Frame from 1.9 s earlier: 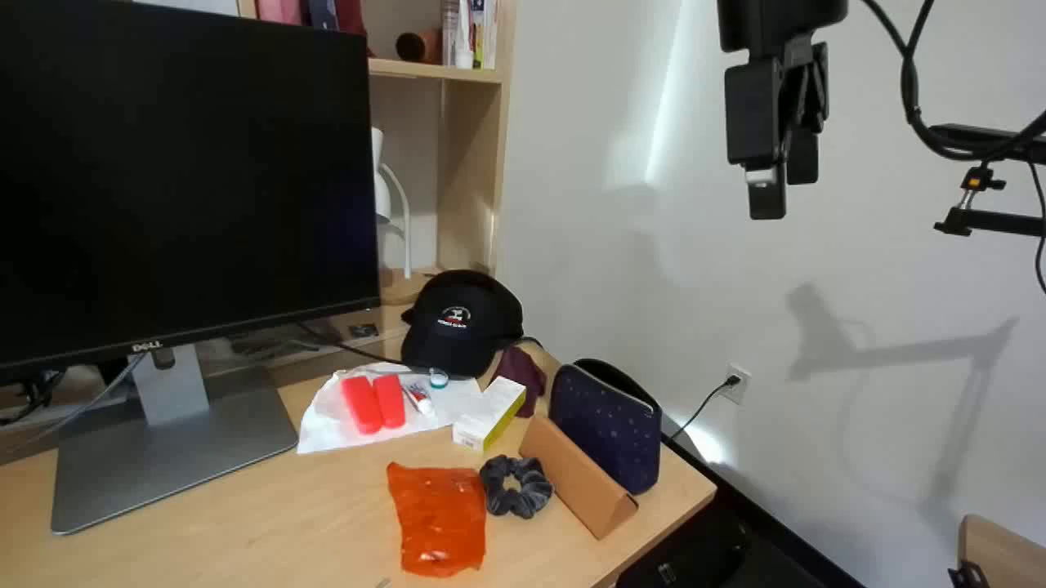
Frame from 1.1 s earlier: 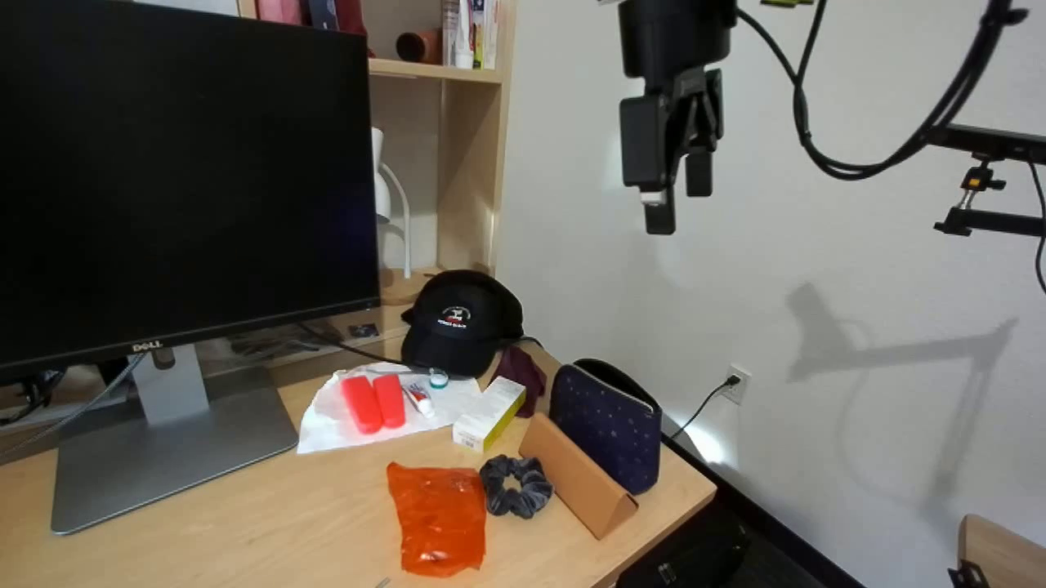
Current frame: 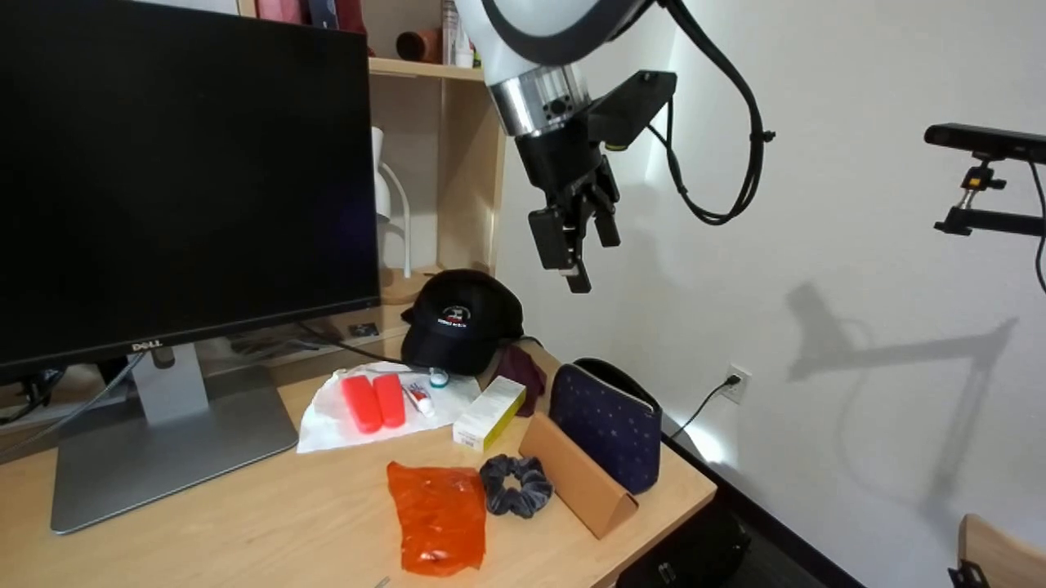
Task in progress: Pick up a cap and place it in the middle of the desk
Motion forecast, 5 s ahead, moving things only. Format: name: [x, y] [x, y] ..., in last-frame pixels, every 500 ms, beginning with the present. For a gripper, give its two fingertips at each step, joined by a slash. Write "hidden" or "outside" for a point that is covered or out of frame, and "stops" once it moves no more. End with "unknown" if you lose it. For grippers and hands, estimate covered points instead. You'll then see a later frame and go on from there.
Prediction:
gripper: [612, 246]/[583, 288] [595, 242]/[568, 287] [551, 268]/[524, 306] [503, 314]/[481, 355] [504, 309]/[487, 353] [497, 335]/[487, 383] [487, 339]/[477, 386] [483, 344]/[472, 391] [480, 343]/[470, 391] [477, 331]/[468, 378] [477, 338]/[467, 379]

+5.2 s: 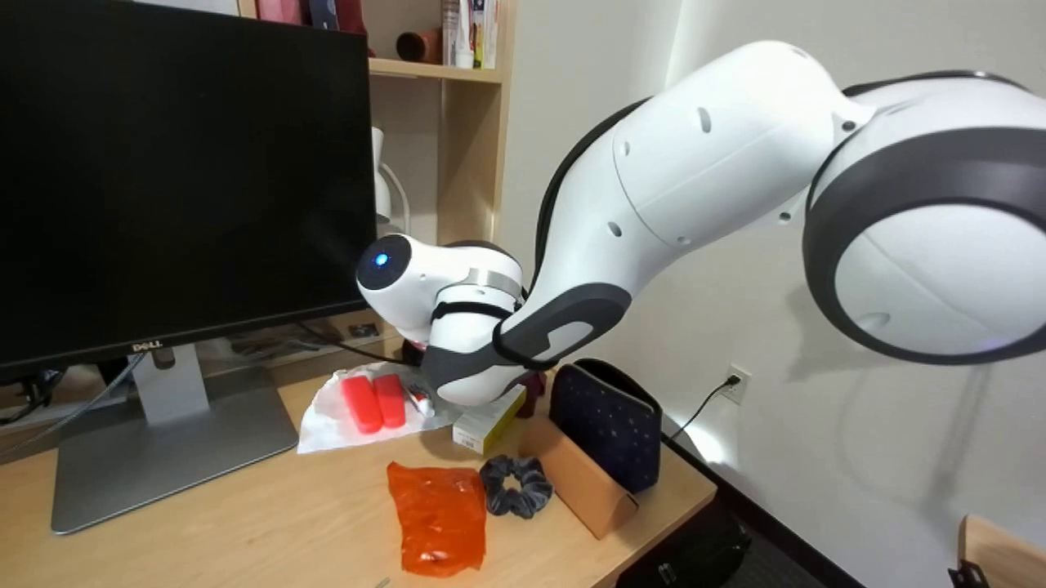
black cap with gray underbrim: [463, 322] [458, 320] [450, 307] [447, 294] [445, 297] stops
gripper: [476, 345]/[468, 377] [468, 354]/[463, 368] [454, 329]/[452, 333] [465, 282]/[462, 285] [481, 228]/[478, 230] [484, 237]/[471, 249] [481, 262]/[457, 290] [475, 277]/[452, 319] [465, 301]/[451, 347] [454, 308]/[441, 354] [458, 302]/[447, 339]

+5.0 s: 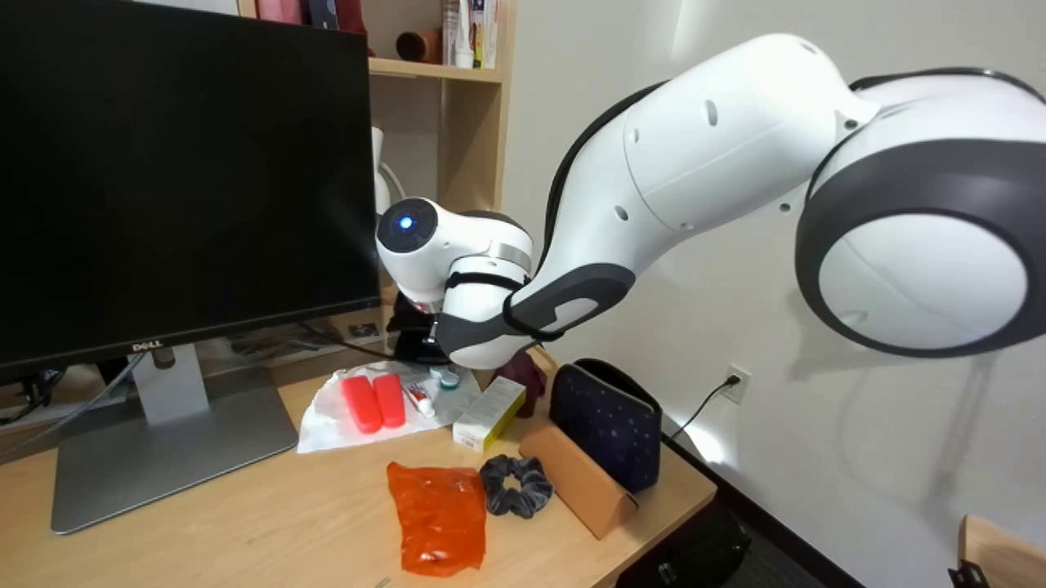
black cap with gray underbrim: [445, 305] [444, 300] [443, 286] [442, 251] [442, 223] [445, 241] [455, 260] [508, 278] [507, 238] [469, 282] [396, 350]
gripper: [458, 302]/[447, 339] [457, 310]/[452, 325] [460, 266]/[457, 270] [478, 205]/[475, 208] [480, 200]/[476, 204] [492, 222]/[489, 225] [499, 234]/[495, 238] [552, 245]/[548, 249] [557, 201]/[553, 205] [524, 223]/[520, 227] [468, 299]/[464, 305]

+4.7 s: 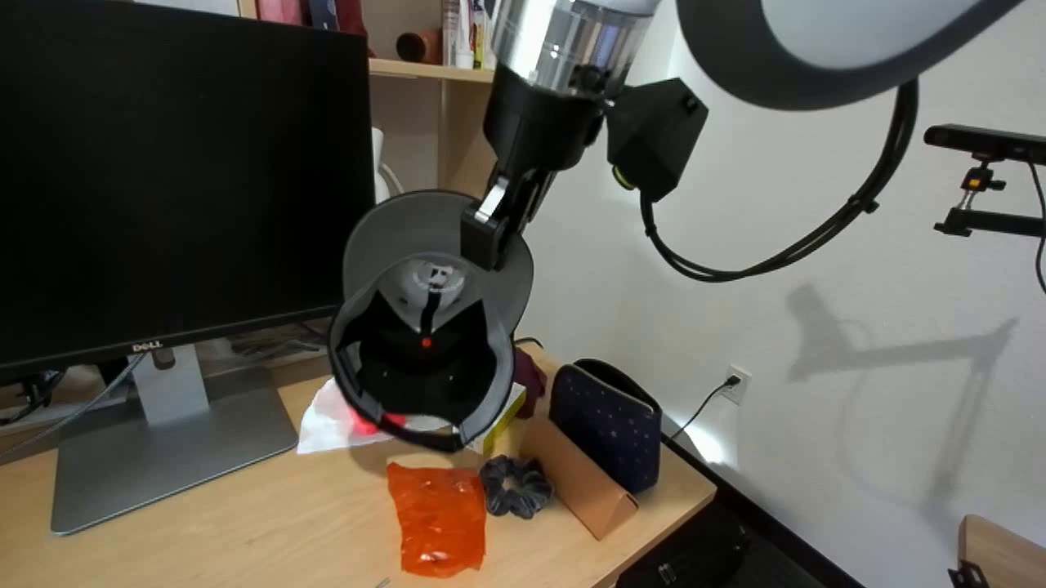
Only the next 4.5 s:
black cap with gray underbrim: [430, 320] [367, 377] [310, 431] [227, 524] [215, 571] [227, 576] [256, 576] [275, 575] stops
gripper: [494, 263]/[489, 268] [433, 303]/[429, 309] [412, 322]/[407, 329] [313, 441]/[307, 451] [310, 525]/[305, 536] [312, 496]/[300, 521] [309, 438]/[273, 504] [318, 376]/[268, 465] [411, 305]/[371, 372] [498, 270]/[461, 313]

